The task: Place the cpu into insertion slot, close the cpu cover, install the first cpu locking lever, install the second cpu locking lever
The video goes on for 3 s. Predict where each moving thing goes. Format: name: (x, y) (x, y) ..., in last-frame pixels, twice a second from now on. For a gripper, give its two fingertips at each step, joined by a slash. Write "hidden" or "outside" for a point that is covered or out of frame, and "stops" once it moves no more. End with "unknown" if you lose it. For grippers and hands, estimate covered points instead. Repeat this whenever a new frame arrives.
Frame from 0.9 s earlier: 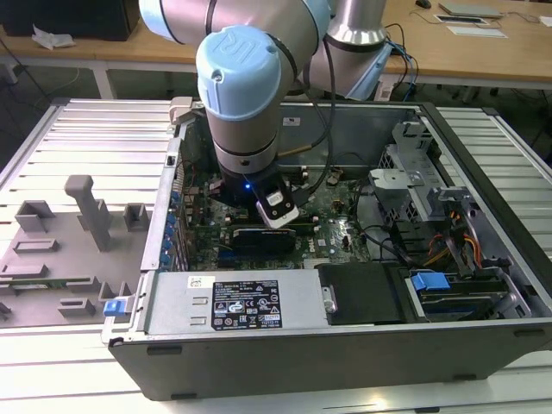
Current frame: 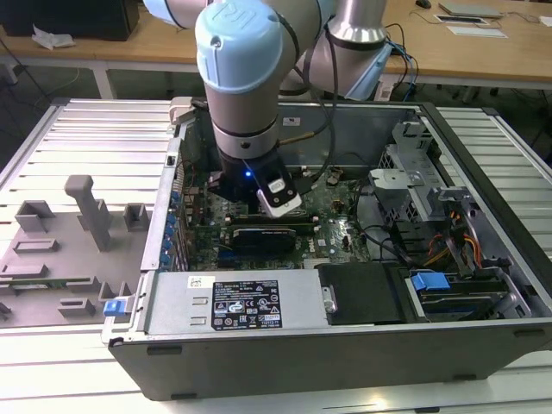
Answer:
gripper: (254, 208)/(254, 208) (266, 212)/(266, 212) (273, 210)/(273, 210) (275, 203)/(275, 203) (276, 197)/(275, 197) (276, 192)/(276, 192) (276, 192)/(276, 192)

